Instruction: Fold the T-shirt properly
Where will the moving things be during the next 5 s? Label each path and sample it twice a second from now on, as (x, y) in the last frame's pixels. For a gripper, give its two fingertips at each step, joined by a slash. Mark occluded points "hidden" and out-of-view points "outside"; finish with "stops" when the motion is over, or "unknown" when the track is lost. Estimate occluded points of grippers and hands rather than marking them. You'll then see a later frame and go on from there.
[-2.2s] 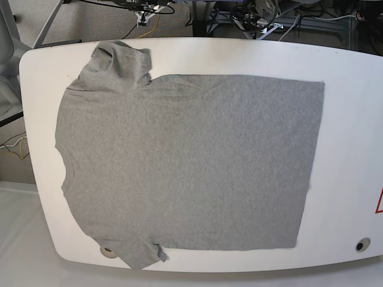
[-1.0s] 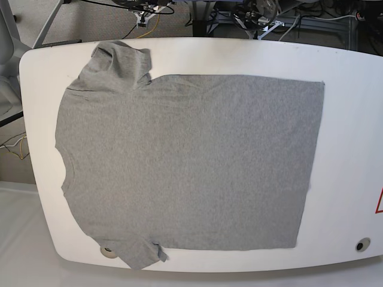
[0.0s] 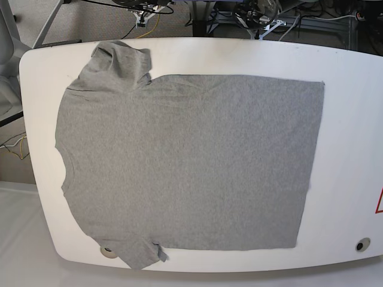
robot's left gripper: (257, 29)/(257, 29) (258, 28)/(257, 28) (255, 25)/(254, 25) (262, 23)/(262, 23) (260, 22)/(260, 22) (260, 21)/(259, 21) (269, 18)/(268, 18) (269, 22)/(268, 22) (273, 19)/(272, 19) (273, 19)/(273, 19) (278, 16)/(277, 16)
robot's right gripper: (151, 2)/(151, 2) (151, 3)/(151, 3) (150, 1)/(150, 1) (148, 1)/(148, 1) (150, 2)/(150, 2) (148, 5)/(148, 5) (146, 3)/(146, 3) (141, 12)/(141, 12) (141, 8)/(141, 8) (142, 9)/(142, 9) (138, 4)/(138, 4)

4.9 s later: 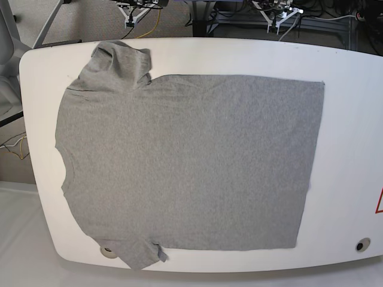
robot's left gripper: (275, 17)/(275, 17) (285, 4)/(285, 4) (298, 10)/(298, 10) (317, 18)/(316, 18) (329, 31)/(329, 31) (323, 40)/(322, 40) (322, 64)/(321, 64) (326, 71)/(315, 68) (324, 81)/(323, 81) (329, 93)/(316, 90) (327, 86)/(318, 84)
robot's right gripper: (139, 5)/(139, 5) outside (113, 3)/(113, 3) (107, 1)/(107, 1) (105, 6)/(105, 6) (104, 15)/(104, 15) (102, 37)/(102, 37) (90, 59)/(84, 59) (102, 65)/(95, 65) (93, 75)/(87, 74) (104, 71)/(98, 71)

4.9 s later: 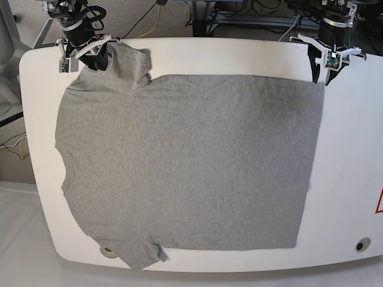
robot's left gripper: (327, 85)/(317, 83) (331, 90)/(316, 87) (332, 93)/(316, 89) (334, 100)/(316, 96) (333, 95)/(316, 92) (332, 96)/(314, 92) (332, 95)/(314, 91) (329, 93)/(312, 91) (334, 81)/(317, 81) (333, 84)/(317, 84) (333, 80)/(317, 80)
robot's right gripper: (105, 70)/(99, 70) (96, 78)/(79, 78) (95, 77)/(79, 75) (90, 77)/(76, 74) (78, 92)/(66, 90) (78, 73)/(68, 68) (79, 72)/(70, 68) (79, 72)/(69, 68) (84, 71)/(75, 67) (91, 72)/(81, 68) (101, 73)/(92, 70)

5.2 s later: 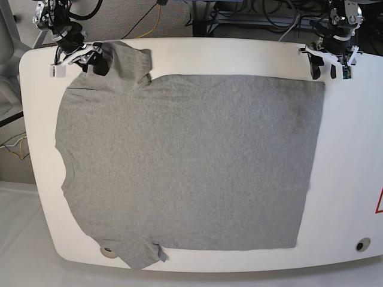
robot's left gripper: (333, 79)/(317, 80) (333, 79)/(317, 79) (332, 80)/(316, 80) (338, 81)/(324, 84) (323, 84)/(311, 88) (317, 87)/(305, 90) (314, 86)/(301, 89) (319, 84)/(307, 88) (331, 90)/(320, 95) stops
robot's right gripper: (105, 73)/(96, 70) (112, 72)/(103, 70) (108, 69)/(106, 69) stops

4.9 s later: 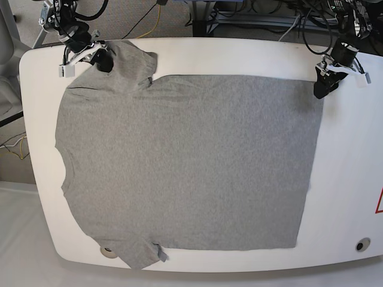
grey T-shirt: (183, 156) (183, 156) (183, 156) (182, 153) (182, 147) (181, 141) (181, 139) (182, 139) stops
robot's left gripper: (331, 89)/(322, 95) (327, 89)/(321, 93) (321, 90)/(321, 90) (319, 87)/(319, 87) (318, 80)/(318, 80) (326, 64)/(326, 64) (326, 73)/(326, 73) (328, 86)/(328, 86) (325, 84)/(325, 84) (326, 87)/(326, 87) (326, 85)/(318, 86)
robot's right gripper: (108, 71)/(107, 71) (108, 71)/(108, 71) (108, 71)/(108, 71) (108, 72)/(108, 72) (106, 69)/(106, 69) (97, 55)/(97, 55) (100, 64)/(99, 64) (96, 78)/(95, 78) (94, 77)/(94, 77) (91, 86)/(91, 86) (96, 96)/(96, 96)

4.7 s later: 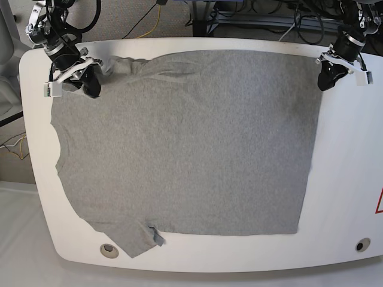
robot's left gripper: (326, 90)/(326, 90) (328, 83)/(314, 84) (335, 84)/(321, 84) (330, 81)/(316, 82) (324, 74)/(309, 74) (325, 69)/(310, 70) (324, 71)/(309, 72) (326, 71)/(311, 72) (326, 69)/(311, 70) (317, 68)/(304, 68) (314, 71)/(313, 71)

